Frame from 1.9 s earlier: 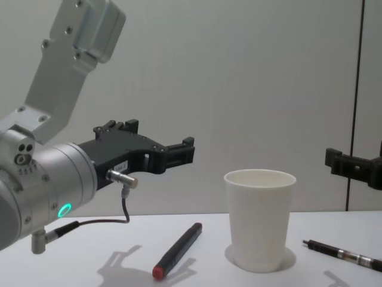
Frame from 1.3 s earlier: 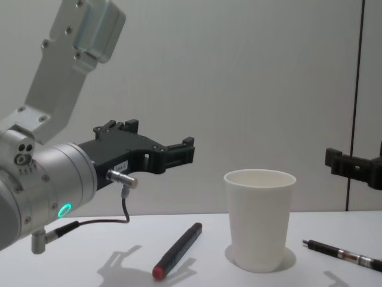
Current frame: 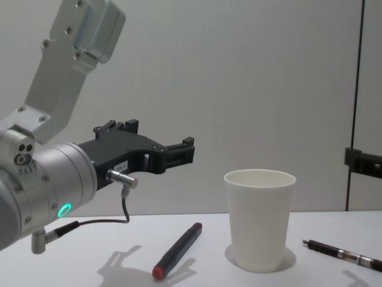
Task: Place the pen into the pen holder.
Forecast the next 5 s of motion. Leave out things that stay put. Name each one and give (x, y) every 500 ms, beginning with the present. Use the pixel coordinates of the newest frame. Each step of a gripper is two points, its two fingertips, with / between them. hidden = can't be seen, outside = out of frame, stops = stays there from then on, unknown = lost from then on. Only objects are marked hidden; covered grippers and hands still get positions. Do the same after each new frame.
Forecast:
right gripper: (349, 156)/(381, 150) (371, 166)/(381, 161) (367, 185)/(381, 180) (355, 209)/(381, 204) (343, 233)/(381, 226) (337, 250)/(381, 238) (338, 259)/(381, 246) (337, 261)/(381, 247) (339, 262)/(380, 250) (340, 260)/(373, 252) (341, 259)/(365, 254)

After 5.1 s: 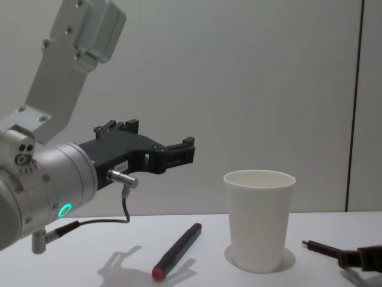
black and silver click pen: (352, 258) (352, 259) (354, 262) (355, 262) (352, 245) (344, 200) (334, 146) (312, 121) (288, 100) (266, 81) (257, 101)
right gripper: (341, 258)/(363, 254) (343, 258)/(361, 254) (347, 258)/(360, 254) (348, 258)/(360, 255) (344, 240)/(355, 238) (334, 195)/(346, 193) (325, 140)/(337, 137) (304, 116)/(316, 112) (281, 96)/(293, 92) (259, 79)/(271, 75) (251, 98)/(263, 94)

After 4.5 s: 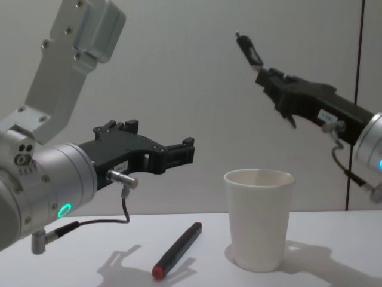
black and silver click pen: (266, 80) (258, 99) (249, 119) (248, 145) (249, 174) (249, 202) stops
right gripper: (260, 78)/(272, 74) (252, 97)/(263, 93) (243, 116)/(255, 112) (237, 123)/(256, 118) (231, 127)/(261, 120) (225, 132)/(265, 123) (238, 123)/(279, 116) (258, 127)/(301, 122) (289, 141)/(338, 136) (318, 153)/(371, 146) (322, 154)/(375, 147)

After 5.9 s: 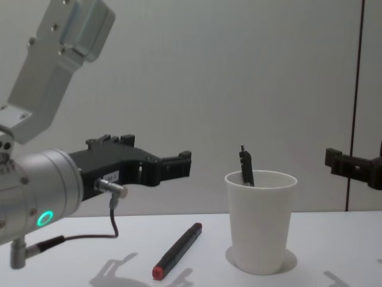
left gripper: (129, 141)/(186, 157) (128, 172)/(186, 189) (132, 197)/(191, 215) (141, 214)/(199, 231) (145, 226)/(203, 244) (141, 234)/(201, 251) (140, 239)/(201, 254) (140, 244)/(201, 258) (141, 248)/(202, 262) (141, 250)/(201, 263) (149, 253)/(192, 262)

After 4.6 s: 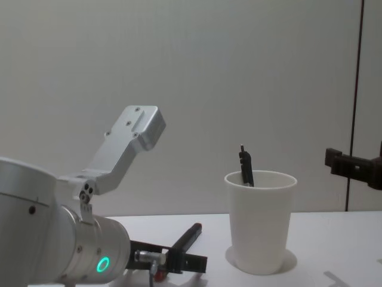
black marker with red ends: (178, 251) (179, 252) (179, 252) (179, 251) (182, 249) (170, 229) (148, 198) (125, 168) (124, 128) (157, 92) (199, 77)
left gripper: (140, 250)/(201, 263) (152, 254)/(190, 262) (157, 256)/(186, 261) (165, 256)/(183, 260) (169, 253)/(181, 257) (157, 235)/(167, 238) (134, 206)/(145, 210) (112, 178)/(122, 182) (105, 142)/(119, 146) (134, 107)/(148, 112) (172, 94)/(186, 99)

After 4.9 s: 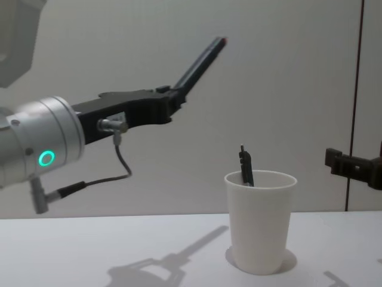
black marker with red ends: (193, 77) (223, 80) (253, 84) (282, 88) (289, 90) (294, 92) stops
left gripper: (167, 93)/(180, 98) (194, 97)/(208, 103) (222, 102)/(236, 107) (250, 106)/(264, 112) (255, 108)/(270, 114) (259, 110)/(274, 116) stops
right gripper: (330, 157)/(381, 149) (330, 157)/(381, 149) (330, 157)/(381, 149) (330, 157)/(381, 149) (330, 157)/(381, 149) (330, 156)/(381, 149) (326, 151)/(379, 146) (324, 134)/(373, 139) (332, 104)/(370, 131) (334, 76)/(362, 122) (325, 54)/(347, 110)

